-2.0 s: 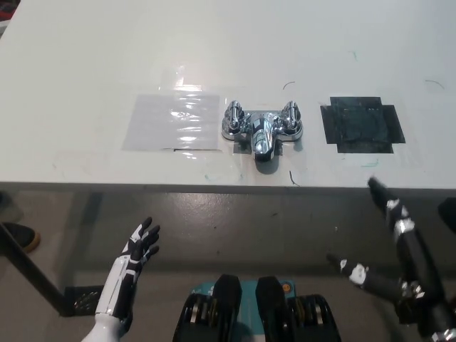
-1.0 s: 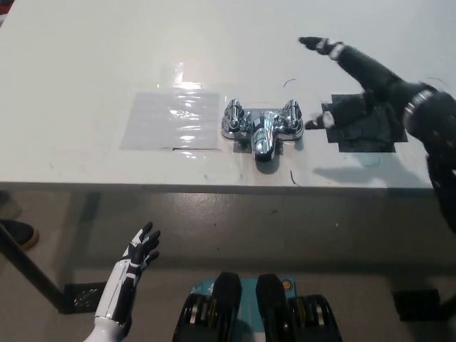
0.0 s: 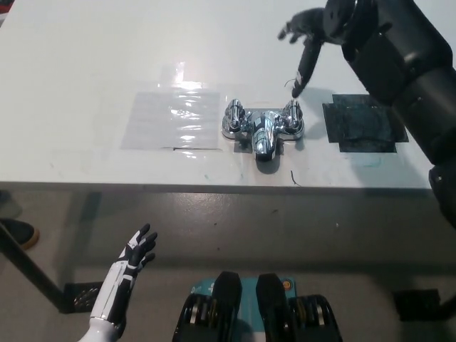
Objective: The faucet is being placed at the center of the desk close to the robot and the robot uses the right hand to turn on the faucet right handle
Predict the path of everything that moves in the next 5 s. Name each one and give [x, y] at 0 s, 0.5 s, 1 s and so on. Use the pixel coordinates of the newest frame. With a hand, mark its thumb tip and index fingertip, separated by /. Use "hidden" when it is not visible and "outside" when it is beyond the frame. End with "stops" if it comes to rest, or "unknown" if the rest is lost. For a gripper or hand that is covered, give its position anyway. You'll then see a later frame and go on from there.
left hand: [137, 247]/[147, 225] [137, 247]/[148, 226] [138, 247]/[149, 225] [140, 248]/[149, 226] [146, 248]/[152, 227] [148, 248]/[153, 227] [148, 248]/[153, 227] [148, 248]/[153, 227] [148, 247]/[154, 225] [148, 245]/[154, 222] [148, 242]/[154, 219]
right hand: [294, 96]/[279, 38] [283, 111]/[271, 58] [278, 113]/[268, 60] [285, 112]/[276, 56] [293, 112]/[282, 56] [294, 111]/[283, 54] [292, 109]/[285, 52] [291, 109]/[285, 52] [285, 123]/[281, 69] [283, 127]/[281, 73] [282, 124]/[290, 72]

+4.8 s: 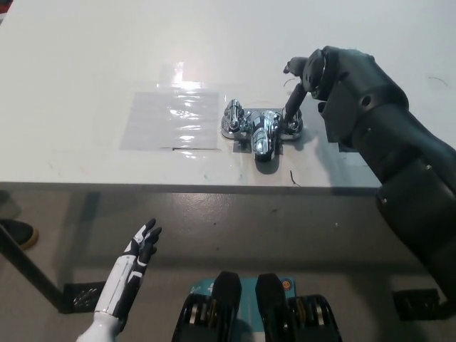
left hand: [148, 244]/[154, 220] [148, 240]/[154, 217] [149, 236]/[155, 212] [150, 233]/[155, 209] stops
right hand: [283, 127]/[285, 72] [281, 119]/[297, 72] [285, 125]/[297, 83] [290, 132]/[299, 92] [297, 138]/[305, 87] [299, 127]/[304, 74] [301, 102]/[303, 46] [305, 79]/[311, 18] [292, 85]/[296, 25] [286, 102]/[290, 44] [283, 120]/[286, 64]

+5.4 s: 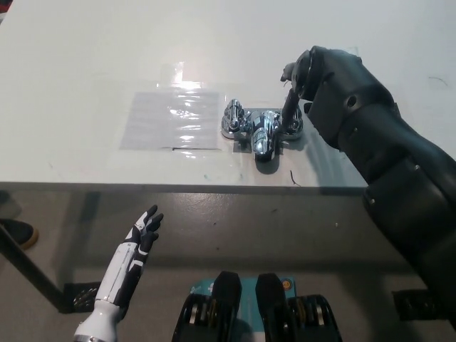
chrome faucet lever handle: [292, 113] [293, 113] [297, 113] [307, 111] [309, 106] [309, 103] stops
left hand: [150, 232]/[155, 207] [150, 232]/[155, 206] [150, 231]/[155, 205] [150, 230]/[156, 204] [150, 229]/[156, 203] [151, 230]/[157, 203] [151, 231]/[158, 204] [153, 233]/[159, 206] [154, 235]/[159, 210] [156, 228]/[161, 206] [158, 219]/[163, 199]
right hand: [279, 134]/[282, 80] [276, 136]/[288, 83] [280, 134]/[302, 78] [300, 130]/[319, 77] [302, 129]/[325, 76] [302, 125]/[328, 69] [335, 94]/[349, 30] [351, 65]/[363, 4] [346, 99]/[351, 31] [352, 151]/[365, 79] [363, 204]/[388, 128]

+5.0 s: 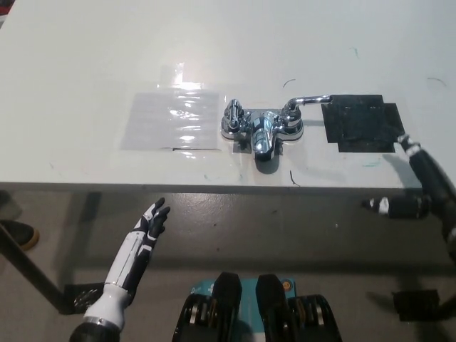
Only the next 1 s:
left hand: [158, 219]/[163, 199] [158, 205]/[163, 185] [157, 191]/[162, 170]
right hand: [363, 204]/[388, 128] [345, 242]/[382, 167] [326, 276]/[370, 202]

